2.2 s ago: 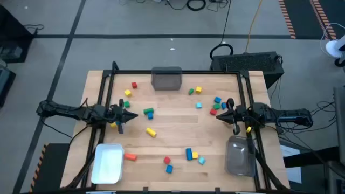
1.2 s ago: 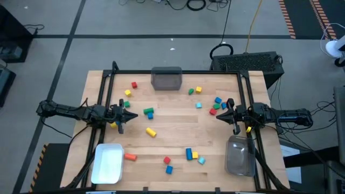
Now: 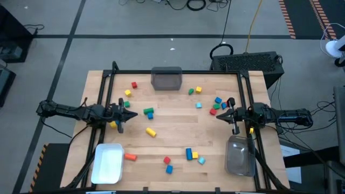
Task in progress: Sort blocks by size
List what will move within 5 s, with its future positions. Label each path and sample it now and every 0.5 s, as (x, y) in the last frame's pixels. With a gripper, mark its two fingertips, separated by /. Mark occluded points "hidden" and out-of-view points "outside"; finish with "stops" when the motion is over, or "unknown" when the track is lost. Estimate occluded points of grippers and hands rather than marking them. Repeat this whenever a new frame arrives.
robot's left gripper: (138, 115)/(138, 115) (136, 108)/(136, 108) (134, 97)/(136, 101) (134, 90)/(138, 94) (133, 83)/(137, 86) (130, 76)/(136, 81) (130, 79)/(136, 86) (132, 81)/(135, 89) (133, 78)/(137, 86) stops
robot's right gripper: (216, 117)/(216, 117) (218, 113)/(218, 113) (215, 109)/(216, 106) (213, 107)/(214, 101) (211, 103)/(213, 98) (213, 95)/(216, 90) (212, 97)/(214, 91) (207, 99)/(209, 94) (205, 102)/(207, 96) stops

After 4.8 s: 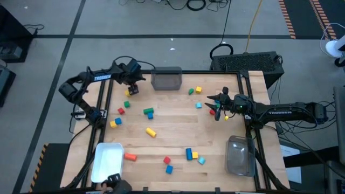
robot's left gripper: (133, 79)/(135, 87) (133, 81)/(134, 89) (134, 80)/(135, 88) (133, 83)/(134, 90) (133, 85)/(134, 91) (133, 86)/(135, 93) (136, 88)/(137, 92) (134, 88)/(136, 91) (140, 79)/(143, 83) (153, 75)/(156, 78) (161, 76)/(163, 79)

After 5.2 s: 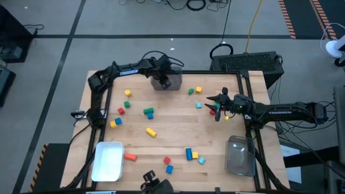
robot's left gripper: (163, 76)/(165, 80) (164, 77)/(167, 81) (163, 75)/(166, 80) (152, 69)/(155, 75) (138, 77)/(141, 83) (128, 88)/(132, 93) (126, 90)/(129, 95) (126, 90)/(129, 94) (126, 89)/(130, 94) (127, 89)/(131, 94) (124, 91)/(129, 95)

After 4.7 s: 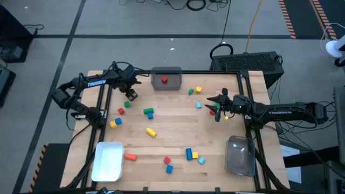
robot's left gripper: (127, 89)/(131, 94) (124, 91)/(128, 95) (126, 92)/(129, 95) (132, 92)/(135, 95) (126, 90)/(133, 96) (129, 90)/(135, 96) (128, 92)/(133, 97) (129, 93)/(132, 96) (137, 88)/(140, 91) (151, 73)/(154, 76) (157, 77)/(160, 80)

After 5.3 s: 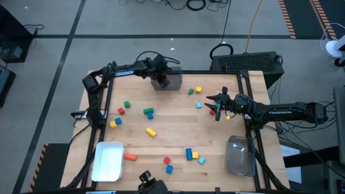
robot's left gripper: (162, 75)/(164, 78) (159, 78)/(161, 81) (160, 76)/(162, 80) (159, 74)/(162, 80) (153, 74)/(157, 81) (139, 87)/(143, 94) (126, 101)/(130, 107) (126, 99)/(129, 106) (123, 101)/(127, 107) stops
robot's right gripper: (204, 103)/(206, 97) (204, 103)/(206, 98) (204, 103)/(206, 98) (204, 103)/(206, 98) (204, 105)/(206, 99) (204, 105)/(206, 100) (204, 105)/(206, 100) (204, 107)/(206, 102) (204, 110)/(205, 105) stops

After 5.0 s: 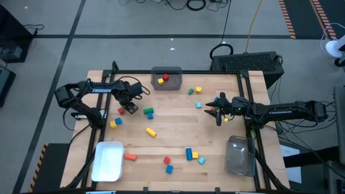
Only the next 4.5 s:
robot's left gripper: (124, 103)/(128, 107) (126, 103)/(129, 106) (145, 87)/(148, 90) (157, 74)/(160, 77) (158, 73)/(162, 75) (159, 69)/(163, 73) (159, 70)/(162, 74) (143, 85)/(146, 90) (129, 97)/(132, 102) (118, 105)/(122, 110)

